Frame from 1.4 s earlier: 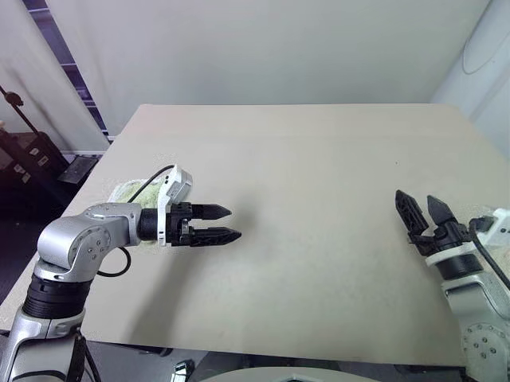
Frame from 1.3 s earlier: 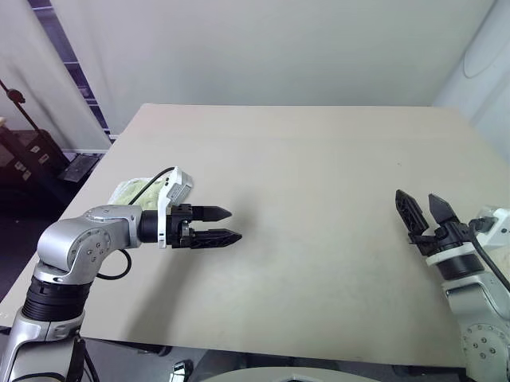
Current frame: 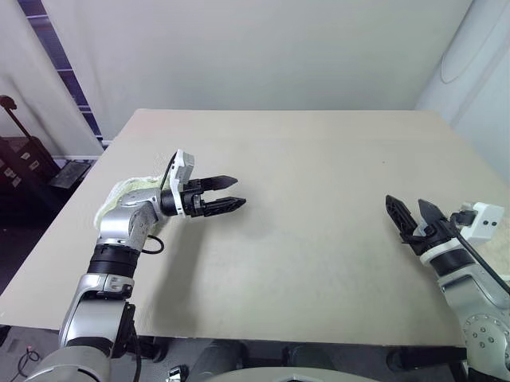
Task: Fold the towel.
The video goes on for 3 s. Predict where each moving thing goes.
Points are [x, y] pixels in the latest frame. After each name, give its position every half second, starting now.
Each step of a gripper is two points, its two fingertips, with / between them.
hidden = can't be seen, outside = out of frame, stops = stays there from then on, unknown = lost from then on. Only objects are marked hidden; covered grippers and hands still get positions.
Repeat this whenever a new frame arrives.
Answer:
left gripper: [238, 181]/[246, 201] [233, 193]/[245, 214] [245, 198]/[256, 220] [252, 198]/[262, 221] [231, 188]/[242, 208] stops
right gripper: [387, 196]/[419, 199] [380, 197]/[414, 198] [395, 197]/[430, 200] [388, 204]/[425, 204] [373, 198]/[408, 194] [362, 199]/[393, 194] [360, 206]/[391, 202]

